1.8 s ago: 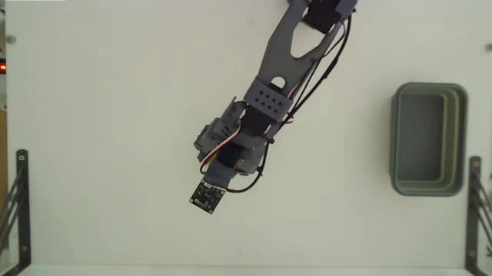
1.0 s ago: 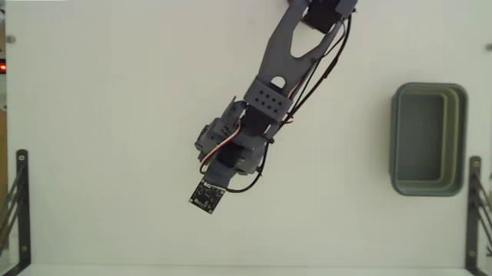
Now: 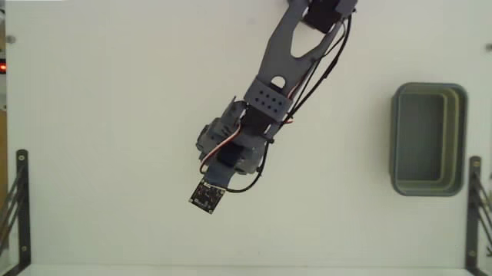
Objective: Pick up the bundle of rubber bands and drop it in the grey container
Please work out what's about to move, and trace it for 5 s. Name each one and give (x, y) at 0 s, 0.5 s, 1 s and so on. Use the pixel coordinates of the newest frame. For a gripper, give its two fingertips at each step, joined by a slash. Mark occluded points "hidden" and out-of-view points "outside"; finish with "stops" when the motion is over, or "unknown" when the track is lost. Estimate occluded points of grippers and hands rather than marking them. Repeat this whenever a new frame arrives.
gripper: (216, 179)/(219, 175) (218, 178)/(220, 174) (217, 181)/(220, 176) (216, 184)/(219, 179) (216, 185)/(219, 180) (216, 187)/(219, 182) (215, 188)/(219, 182) (241, 199)/(244, 193) (297, 209)/(298, 203) (361, 206)/(360, 200) (419, 185)/(416, 180)

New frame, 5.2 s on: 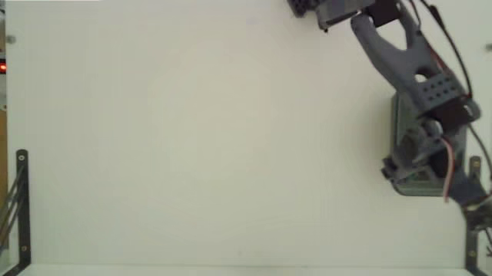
gripper: (435, 177)/(432, 172) (461, 161)/(457, 156) (463, 160)/(459, 155) (465, 157)/(417, 100) (466, 157)/(415, 98) (466, 157)/(415, 98) (466, 157)/(415, 98) (466, 157)/(415, 98) (466, 157)/(415, 98) (466, 157)/(415, 98) (458, 155)/(410, 95)

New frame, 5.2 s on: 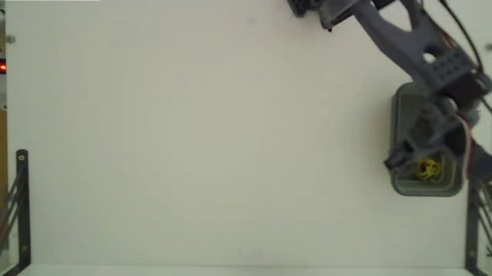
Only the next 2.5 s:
gripper: (449, 156)/(403, 95) (417, 154)/(382, 89) (382, 144)/(359, 77) (353, 130)/(342, 64) (337, 120)/(333, 56) (336, 118)/(332, 55)

